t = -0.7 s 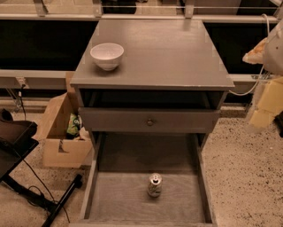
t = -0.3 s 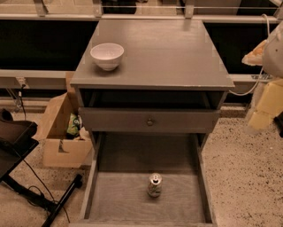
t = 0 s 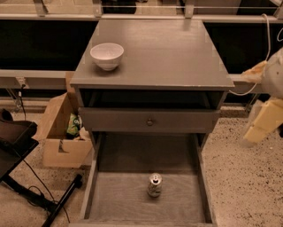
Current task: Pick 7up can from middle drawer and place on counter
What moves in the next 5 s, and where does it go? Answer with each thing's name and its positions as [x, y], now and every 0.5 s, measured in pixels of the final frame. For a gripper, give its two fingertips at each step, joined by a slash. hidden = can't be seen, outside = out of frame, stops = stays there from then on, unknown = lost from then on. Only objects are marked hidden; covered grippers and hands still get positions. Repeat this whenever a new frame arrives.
7up can: [155, 185] [155, 185] [155, 185] [155, 185] [155, 185] [155, 185] [155, 185] [155, 186] [162, 173] [178, 142] [195, 100]
robot gripper: [241, 76]/[245, 144] [217, 108]/[218, 166] [203, 128]/[201, 181] [197, 138]/[193, 189] [187, 141]/[184, 189] [173, 149]/[171, 191] [159, 163]/[157, 195] [149, 173]/[148, 197] [157, 163]/[155, 181] [173, 135]/[170, 148] [189, 93]/[185, 104]

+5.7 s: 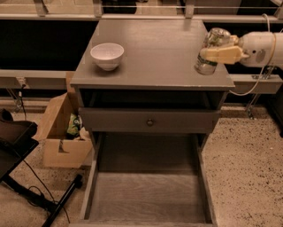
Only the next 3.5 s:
7up can: [212, 51] [195, 53] [178, 54] [173, 57] [172, 58] stops
robot gripper: [204, 44]/[200, 53] [187, 46]/[184, 54] [170, 47]/[167, 55] [167, 51]/[163, 60] [165, 52]/[162, 62] [166, 47]/[163, 59] [171, 35]/[165, 52] [176, 20]/[168, 39]

